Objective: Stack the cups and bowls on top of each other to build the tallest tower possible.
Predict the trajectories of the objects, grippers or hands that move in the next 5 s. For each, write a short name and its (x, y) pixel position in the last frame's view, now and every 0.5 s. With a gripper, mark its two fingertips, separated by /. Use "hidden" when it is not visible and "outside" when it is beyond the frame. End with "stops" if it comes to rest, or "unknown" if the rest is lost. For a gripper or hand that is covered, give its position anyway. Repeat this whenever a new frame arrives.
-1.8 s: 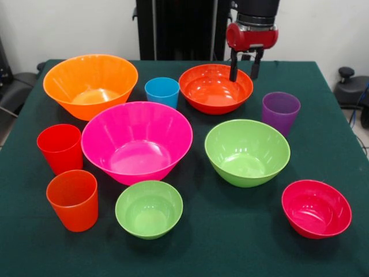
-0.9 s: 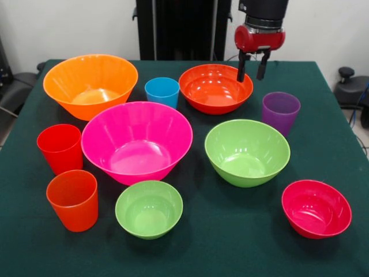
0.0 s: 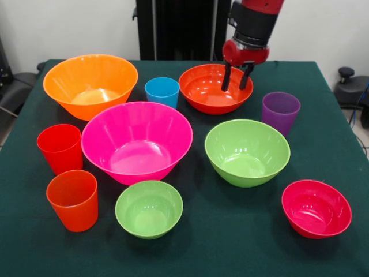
shallow red-orange bowl: (216, 89) (216, 89) (216, 89) (216, 89) (216, 89) (215, 89) (214, 89) (213, 89) (209, 89) (202, 90) (200, 91)
blue cup: (162, 95) (162, 95) (162, 95) (162, 95) (162, 95) (162, 95) (162, 95) (162, 95) (161, 95) (151, 95) (149, 96)
gripper: (243, 89)/(230, 91) (237, 92)/(224, 93) (243, 91)/(228, 91) (251, 90)/(236, 91) (256, 90)/(241, 91) (259, 90)/(245, 92) (254, 95)/(241, 96) (247, 102)/(234, 103) (243, 103)/(229, 104) (233, 102)/(230, 102) (233, 103)/(230, 103)

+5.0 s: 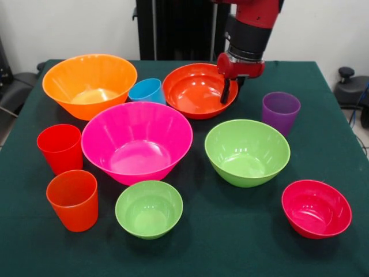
shallow red-orange bowl: (200, 91) (201, 93) (205, 90) (213, 82) (218, 69) (224, 61) (223, 51) (223, 45) (227, 45) (225, 43) (225, 42)
gripper: (233, 103)/(230, 103) (235, 102)/(233, 102) (238, 94)/(238, 94) (248, 82)/(248, 82) (255, 69)/(255, 69) (262, 59)/(262, 59) (264, 51)/(264, 51) (261, 44)/(261, 44) (268, 44)/(268, 44) stops

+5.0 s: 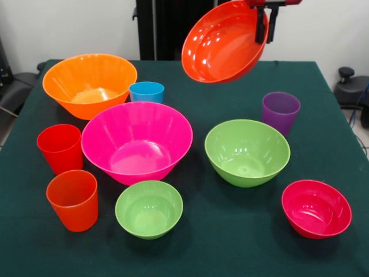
shallow red-orange bowl: (225, 42) (225, 42) (233, 44) (241, 55) (240, 67) (230, 73) (222, 74) (214, 77) (210, 81) (207, 83) (204, 85)
gripper: (268, 42)/(268, 42) (270, 43)/(270, 43) (279, 45)/(279, 45) (282, 59)/(282, 59) (273, 70)/(273, 70) (261, 75)/(261, 75) (255, 75)/(255, 75) (248, 79)/(248, 79) (241, 83)/(241, 83) (236, 87)/(236, 87) (231, 87)/(231, 87)

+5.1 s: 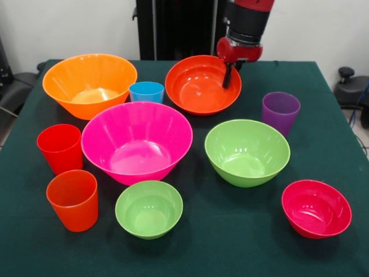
shallow red-orange bowl: (203, 85) (200, 86) (197, 88) (197, 91) stops
gripper: (231, 88)/(231, 88) (228, 88)/(228, 88) (227, 88)/(224, 88) (235, 89)/(221, 89) (242, 82)/(226, 82) (243, 56)/(225, 56) (255, 47)/(235, 49) (234, 48)/(213, 49) (246, 43)/(224, 44) (265, 36)/(244, 38) (261, 37)/(241, 38)

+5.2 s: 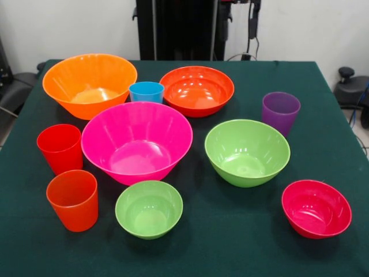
gripper: (250, 37)/(229, 39) (214, 38)/(194, 38) (186, 38)/(167, 39) (170, 42)/(151, 43) (169, 47)/(152, 50) (178, 55)/(164, 59) (180, 65)/(167, 70) (166, 70)/(152, 74) (160, 75)/(145, 79) stops

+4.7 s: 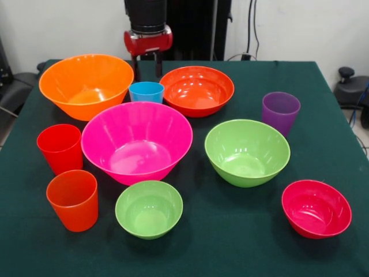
gripper: (160, 77)/(145, 81) (156, 73)/(138, 75) (150, 67)/(131, 69) (158, 68)/(139, 70) (163, 74)/(145, 77) (172, 81)/(154, 85) (174, 87)/(156, 91) (173, 96)/(156, 100) (174, 102)/(162, 106) (168, 104)/(166, 104) (167, 103)/(166, 104)

